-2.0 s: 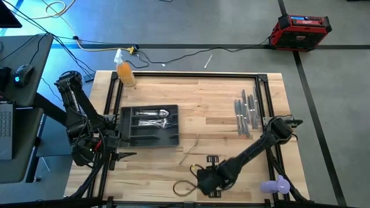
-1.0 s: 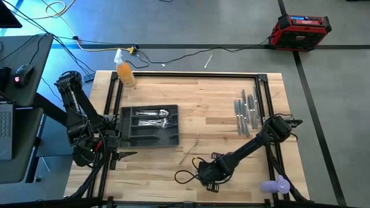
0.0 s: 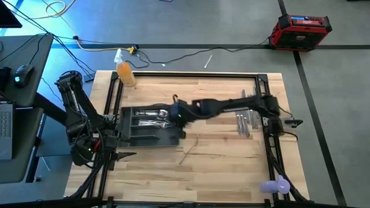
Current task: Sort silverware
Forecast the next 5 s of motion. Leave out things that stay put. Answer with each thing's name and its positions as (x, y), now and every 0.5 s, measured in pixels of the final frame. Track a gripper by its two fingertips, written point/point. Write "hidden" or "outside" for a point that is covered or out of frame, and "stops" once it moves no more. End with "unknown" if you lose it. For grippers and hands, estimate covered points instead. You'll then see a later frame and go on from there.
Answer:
silver fork: (190, 150) (190, 150) (190, 150) (190, 150) (190, 150) (190, 150) (190, 150) (190, 150) hidden hidden (155, 122)
robot's right gripper: (171, 124)/(171, 124) (155, 122)/(155, 122) (155, 120)/(155, 117) (171, 138)/(169, 132) (193, 149)/(191, 145) (197, 140)/(196, 139) (197, 153)/(196, 146) (190, 153)/(189, 146) (187, 153)/(187, 153) (158, 126)/(158, 126) (155, 120)/(155, 119)

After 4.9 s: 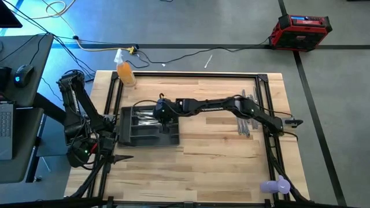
silver table knife: (238, 117) (238, 117) (238, 117) (238, 117) (238, 117) (234, 122) (227, 130) (220, 139) (216, 141) (212, 140) (209, 139)
robot's left gripper: (135, 147)/(134, 157) (135, 148)/(133, 157) (135, 151)/(133, 160) (138, 146)/(137, 155) (154, 138)/(156, 147) (191, 129)/(191, 137) (206, 136)/(206, 141) (205, 147)/(204, 150) (210, 148)/(209, 150) stops
robot's right gripper: (156, 120)/(156, 120) (154, 120)/(154, 117) (198, 116)/(199, 113) (228, 119)/(231, 116) (234, 118)/(240, 116) (228, 124)/(234, 122) (219, 135)/(223, 131) (219, 147)/(224, 144) (210, 144)/(214, 143) (209, 146)/(213, 144) (209, 148)/(212, 145)

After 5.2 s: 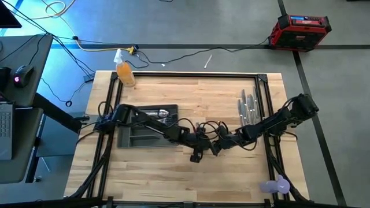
silver table knife: (208, 138) (207, 138) (206, 139) (204, 139) (202, 140) (200, 140) hidden (150, 135) stops
robot's left gripper: (207, 147)/(207, 148) (207, 146)/(207, 146) (208, 145)/(208, 145) (203, 144)/(202, 146) (205, 136)/(204, 142) (202, 143)/(202, 143) (194, 132)/(194, 132) (154, 135)/(154, 135) (147, 132)/(147, 132) (152, 130)/(152, 134) (146, 125)/(147, 130)
robot's right gripper: (209, 148)/(213, 145) (208, 149)/(212, 146) (209, 150)/(211, 148) (216, 148)/(216, 148) (215, 148)/(215, 148) (215, 150)/(215, 149) (217, 146)/(219, 140) (220, 144)/(221, 138) (217, 142)/(219, 136) (217, 143)/(219, 137) (201, 142)/(203, 137)

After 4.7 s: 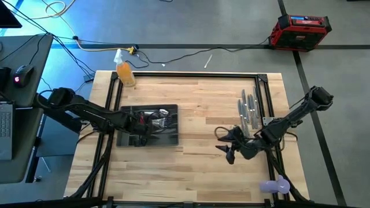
gray cutlery tray: (148, 125) (148, 125) (148, 125) (146, 127) (145, 129) (144, 132) (143, 134) stops
silver fork: (154, 122) (154, 121) (154, 121) (152, 123) (151, 126) (150, 129) (149, 131) hidden (148, 131) stops
silver fork: (154, 122) (154, 121) (154, 121) (152, 123) (151, 126) (150, 128) (149, 131) hidden (148, 130) stops
robot's left gripper: (147, 127)/(147, 132) (145, 126)/(145, 131) (143, 122)/(145, 128) (141, 131)/(143, 136) (143, 140)/(144, 144) (139, 141)/(140, 145) (135, 140)/(137, 144) (157, 133)/(158, 138) (179, 126)/(179, 128) (176, 119)/(176, 120) (170, 113)/(171, 114)
robot's right gripper: (216, 146)/(217, 140) (189, 137)/(191, 134) (180, 121)/(182, 118) (176, 127)/(178, 124) (175, 126)/(176, 124) (173, 128)/(175, 126) (186, 123)/(187, 120) (210, 129)/(211, 126) (204, 132)/(205, 129) (204, 130)/(205, 127) (215, 121)/(217, 119)

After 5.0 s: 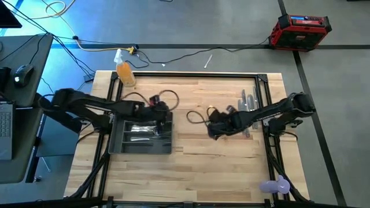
silver table knife: (241, 117) (241, 117) (234, 123) (224, 133) (218, 142) (217, 142) (215, 141) (213, 141) stops
robot's left gripper: (170, 113)/(171, 114) (164, 114)/(164, 115) (174, 118)/(174, 119) (197, 131)/(197, 132) (204, 151)/(204, 152) (211, 146)/(211, 146) (210, 147)/(210, 147) (209, 149)/(209, 149) (208, 147)/(208, 147) (208, 149)/(208, 149) (211, 151)/(211, 151)
robot's right gripper: (215, 121)/(217, 119) (237, 122)/(243, 117) (234, 124)/(241, 120) (217, 133)/(222, 128) (220, 151)/(225, 147) (215, 140)/(220, 138) (212, 142)/(216, 140) (212, 147)/(217, 145) (209, 146)/(213, 144) (211, 147)/(214, 145) (213, 146)/(216, 144)

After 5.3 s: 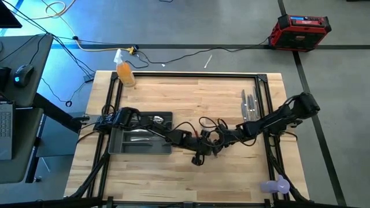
robot's right gripper: (209, 146)/(213, 144) (208, 152)/(211, 149) (210, 152)/(213, 148) (207, 150)/(211, 147) (206, 151)/(210, 147) (207, 151)/(210, 148) (217, 139)/(221, 136) (215, 145)/(218, 142) (214, 149)/(217, 147) (206, 152)/(209, 150) (207, 151)/(210, 149)

